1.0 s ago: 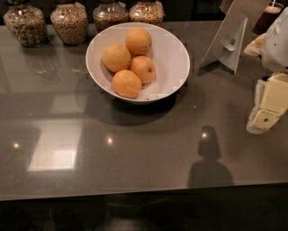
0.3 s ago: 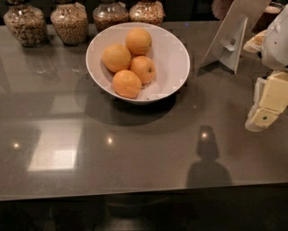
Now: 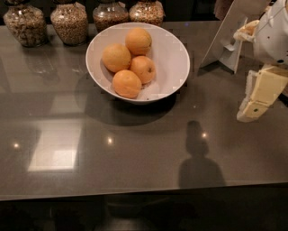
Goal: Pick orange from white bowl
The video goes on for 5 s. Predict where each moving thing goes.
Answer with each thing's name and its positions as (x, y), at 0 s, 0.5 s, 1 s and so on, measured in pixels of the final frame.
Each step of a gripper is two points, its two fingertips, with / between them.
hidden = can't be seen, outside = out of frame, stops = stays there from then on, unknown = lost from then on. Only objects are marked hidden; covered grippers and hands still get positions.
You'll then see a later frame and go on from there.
robot gripper: (239, 119)/(234, 37) (215, 92)/(199, 9) (202, 77)/(180, 0) (194, 67)/(167, 0) (186, 57)/(155, 0) (185, 48)/(144, 0) (186, 43)/(136, 0) (183, 45)/(129, 1) (177, 48)/(122, 5) (170, 50)/(123, 14) (159, 49)/(123, 22)

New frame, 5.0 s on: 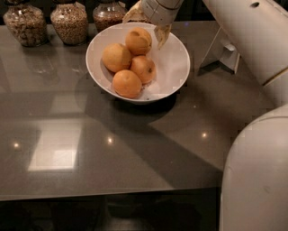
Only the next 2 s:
robot gripper: (159, 49)/(123, 22) (154, 52)/(121, 27) (149, 55)/(123, 36) (150, 55)/(124, 37) (153, 53)/(127, 35)

